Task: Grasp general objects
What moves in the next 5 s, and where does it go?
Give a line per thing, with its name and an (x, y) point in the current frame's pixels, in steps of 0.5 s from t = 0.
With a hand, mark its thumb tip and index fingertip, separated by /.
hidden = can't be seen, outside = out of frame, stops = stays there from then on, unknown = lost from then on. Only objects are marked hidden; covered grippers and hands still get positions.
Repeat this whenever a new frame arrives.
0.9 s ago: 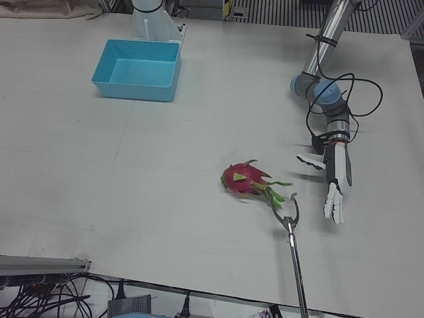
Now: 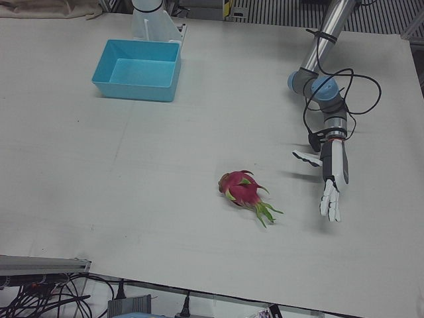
white five-fingered robot hand: (293, 152)/(323, 214) (294, 152)/(325, 213) (266, 142)/(288, 205) (237, 131)/(251, 196) (217, 142)/(222, 204) (203, 150)/(201, 207) (201, 149)/(194, 202) (204, 153)/(199, 204) (208, 156)/(205, 208) (212, 160)/(209, 211) (213, 162)/(210, 212)

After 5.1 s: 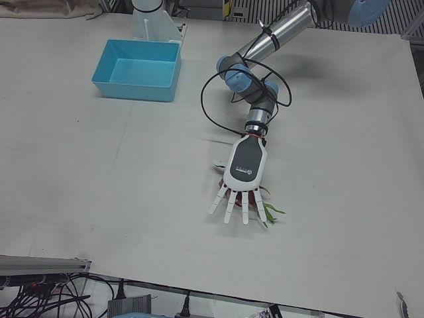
pink dragon fruit: (245, 191) (246, 192) (248, 193) (248, 192) (248, 191) (236, 181) (213, 165) (189, 147) (150, 119) (111, 92) (104, 73)
white five-fingered robot hand: (213, 163)/(211, 213) (216, 170)/(221, 215) (220, 173)/(229, 215) (225, 174)/(231, 211) (227, 174)/(230, 204) (217, 163)/(216, 191) (197, 144)/(193, 173) (175, 124)/(167, 153) (143, 92)/(126, 121) (110, 60)/(85, 88) (106, 45)/(78, 70)

